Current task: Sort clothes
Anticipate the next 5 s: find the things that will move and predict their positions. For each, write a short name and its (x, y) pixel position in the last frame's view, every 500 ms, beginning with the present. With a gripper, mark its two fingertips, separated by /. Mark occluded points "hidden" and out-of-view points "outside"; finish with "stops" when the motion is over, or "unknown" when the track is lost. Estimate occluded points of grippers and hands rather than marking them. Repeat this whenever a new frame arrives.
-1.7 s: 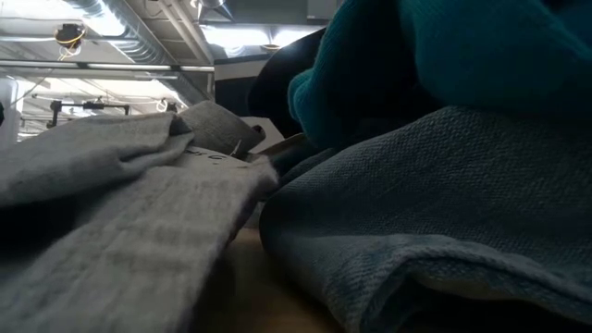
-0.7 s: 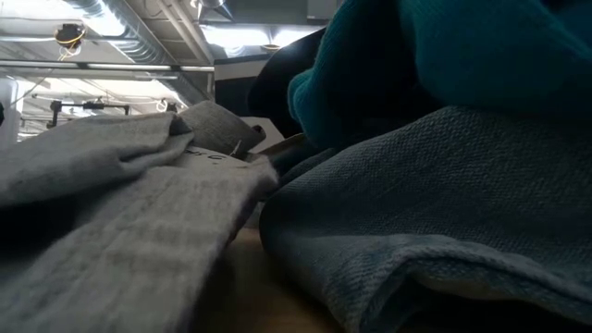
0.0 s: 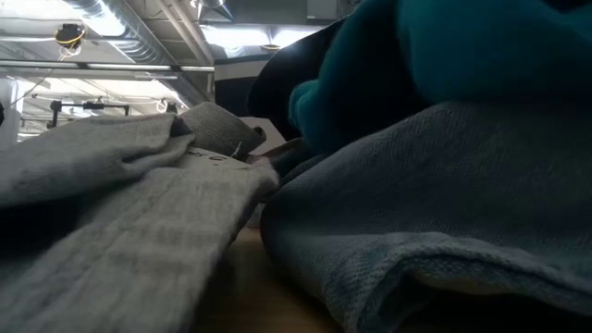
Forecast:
teal sock: (363, 74) (348, 38) (333, 2) (332, 3) (350, 20) hidden hidden hidden hidden hidden hidden
black robot gripper: outside outside outside outside outside (346, 15)/(368, 13) outside outside outside outside (407, 46)/(459, 46)

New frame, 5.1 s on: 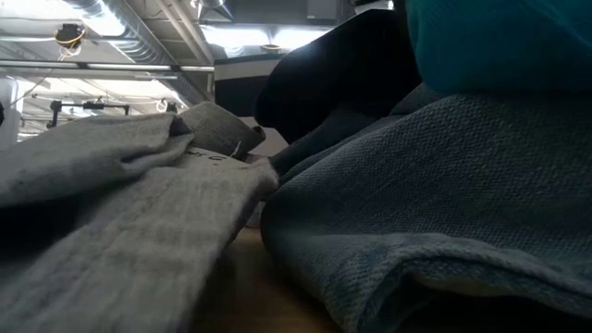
teal sock: (503, 45) (496, 46) (335, 5) (336, 9) (337, 14) hidden hidden hidden hidden hidden hidden
black robot gripper: (414, 46)/(453, 46) outside outside outside outside (340, 26)/(359, 20) (336, 29)/(366, 22) (326, 30)/(362, 21) outside outside outside

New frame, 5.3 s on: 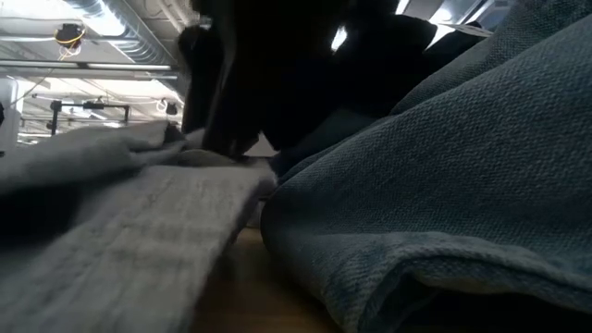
grey garment: (122, 222) (126, 197) (130, 173) (134, 148) (243, 77) (303, 34) (309, 23) (330, 23) hidden hidden hidden
black robot gripper: (211, 159)/(236, 161) (218, 117)/(240, 116) (224, 74)/(244, 71) (231, 31)/(248, 26) outside outside outside outside outside outside outside

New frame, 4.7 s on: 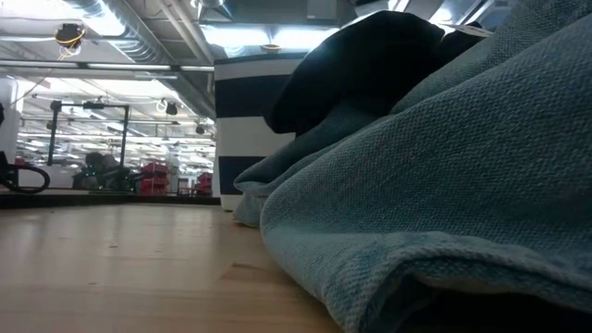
black robot gripper: outside outside outside outside outside outside outside (405, 60)/(472, 65) (401, 62)/(462, 66) (385, 56)/(430, 59) (395, 61)/(428, 63)

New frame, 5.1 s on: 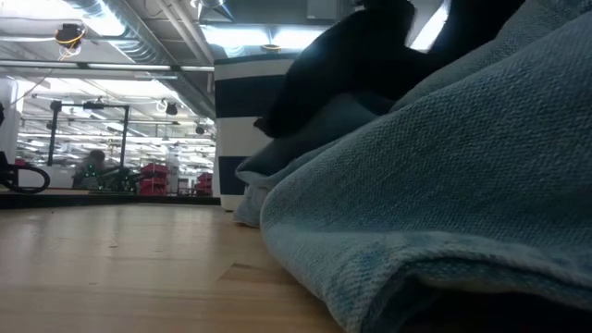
black garment: (361, 68) (368, 58) (350, 63) (372, 39) (357, 25) (366, 17) (354, 22) hidden hidden hidden hidden
black robot gripper: (402, 65)/(433, 67) (407, 60)/(435, 63) (375, 42)/(398, 44) outside outside outside outside outside outside outside outside

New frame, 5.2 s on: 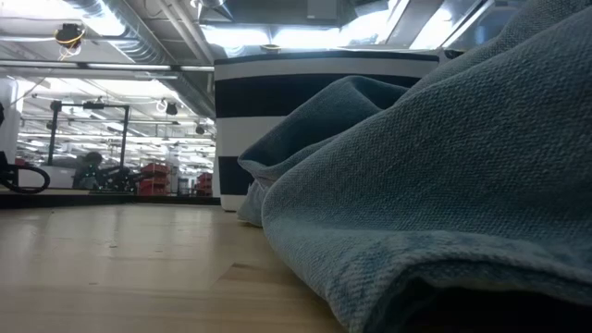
blue denim jeans: (450, 182) (450, 182) (450, 182) (450, 182) (450, 182) (450, 182) (450, 182) (450, 182) (446, 170) (439, 155) (433, 155)
black robot gripper: outside outside outside (422, 12)/(463, 21) outside outside outside (453, 44)/(518, 42) (433, 78)/(485, 77) (407, 120)/(444, 120) (388, 139)/(426, 139)

